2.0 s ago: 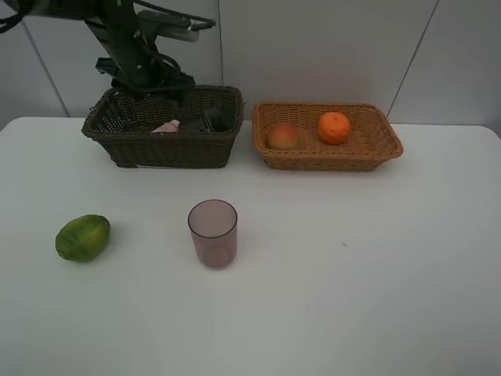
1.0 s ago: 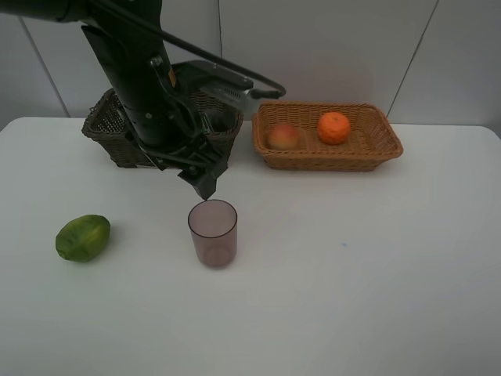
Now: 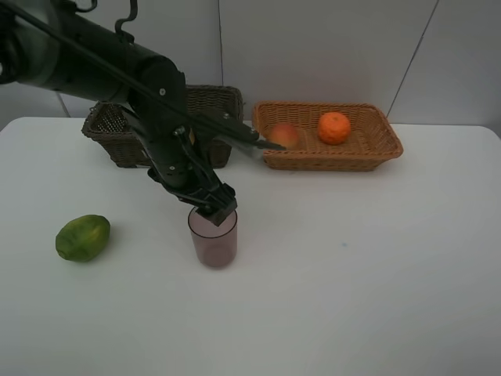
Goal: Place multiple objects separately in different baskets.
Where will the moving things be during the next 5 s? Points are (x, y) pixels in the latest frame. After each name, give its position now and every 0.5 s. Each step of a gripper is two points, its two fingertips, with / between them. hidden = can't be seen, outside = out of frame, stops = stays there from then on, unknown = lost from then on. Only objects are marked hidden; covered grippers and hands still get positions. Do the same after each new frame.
translucent purple cup: (213, 233) (214, 231) (211, 227) (204, 197) (197, 167) (190, 137) (139, 86) (137, 107) (131, 114) (134, 116) (137, 118)
black robot gripper: (210, 224)/(225, 220) (209, 232)/(225, 231) (205, 227)/(232, 228) (195, 194)/(221, 193) (185, 161)/(210, 157) (174, 128)/(199, 122) (120, 82)/(142, 76) (122, 103)/(142, 98) (116, 111)/(137, 108) (103, 105)/(136, 105) (89, 97)/(136, 101)

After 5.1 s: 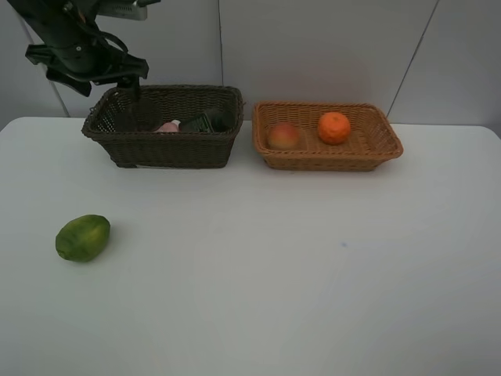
green mango: (83, 238) (83, 238) (83, 238) (83, 238) (84, 238) (85, 238) (90, 232) (139, 189) (221, 133) (256, 133) (291, 133)
black robot gripper: (86, 96)/(136, 100) (74, 168)/(116, 175) (67, 232)/(97, 237) (66, 246)/(97, 251) (70, 249)/(104, 256) (70, 249)/(103, 257) (73, 239)/(110, 250) (118, 189)/(162, 204) (199, 132)/(244, 146) (237, 134)/(276, 144) (276, 137)/(308, 142)

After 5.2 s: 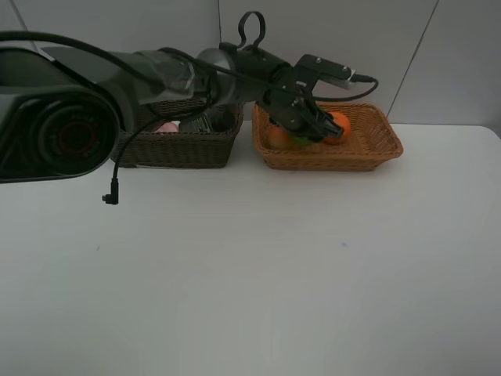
black robot gripper: (291, 138)/(321, 141) (281, 123)/(318, 133) (240, 97)/(283, 110) (114, 61)/(171, 69) (34, 40)/(99, 45) outside outside outside outside outside outside

